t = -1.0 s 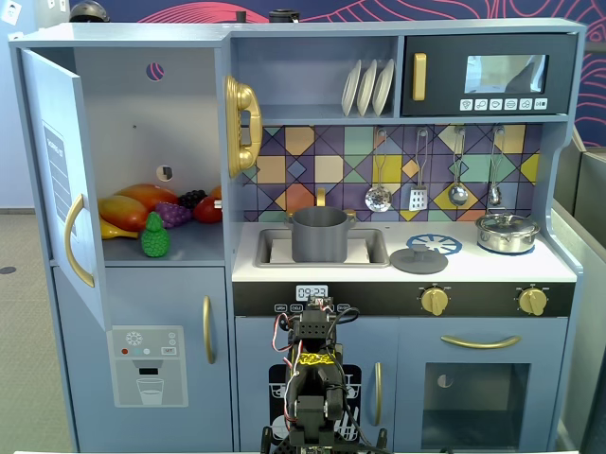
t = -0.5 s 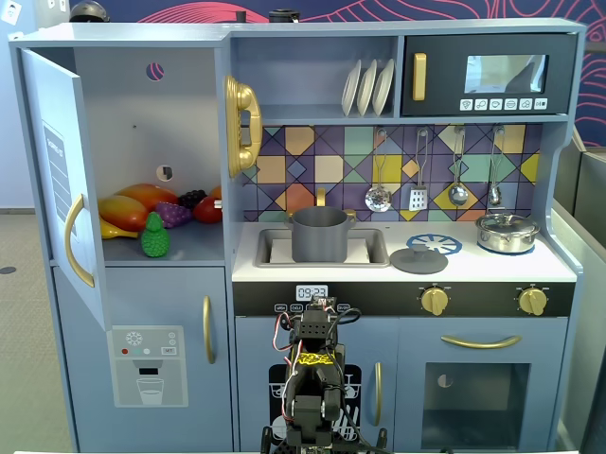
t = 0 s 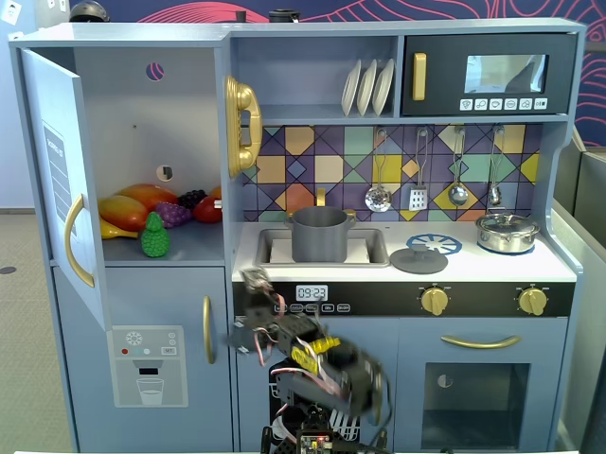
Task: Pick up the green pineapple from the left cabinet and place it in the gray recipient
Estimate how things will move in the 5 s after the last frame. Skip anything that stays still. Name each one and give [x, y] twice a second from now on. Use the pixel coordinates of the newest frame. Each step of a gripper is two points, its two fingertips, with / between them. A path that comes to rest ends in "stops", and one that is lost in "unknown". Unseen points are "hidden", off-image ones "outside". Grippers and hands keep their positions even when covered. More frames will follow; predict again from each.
green toy pineapple: [154, 236] [154, 236] [155, 235] [156, 233] [156, 231] [205, 220] [282, 187] [317, 175] hidden hidden [329, 227]
black robot gripper: [223, 338]/[231, 332] [172, 256]/[199, 247] [161, 249]/[188, 241] [150, 241]/[177, 234] [139, 234]/[167, 228] [187, 224]/[216, 218] [265, 190]/[294, 187] [301, 176]/[332, 177] [300, 187]/[336, 188] [303, 237]/[330, 237] [308, 308]/[319, 308]

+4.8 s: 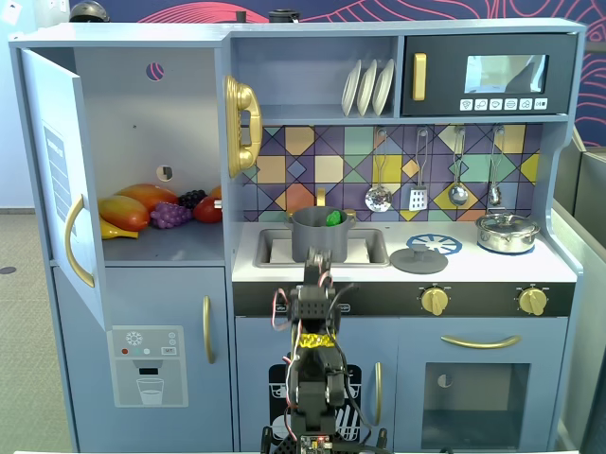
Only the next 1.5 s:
black robot gripper: [309, 294]/[321, 294] [308, 328]/[316, 328] stops

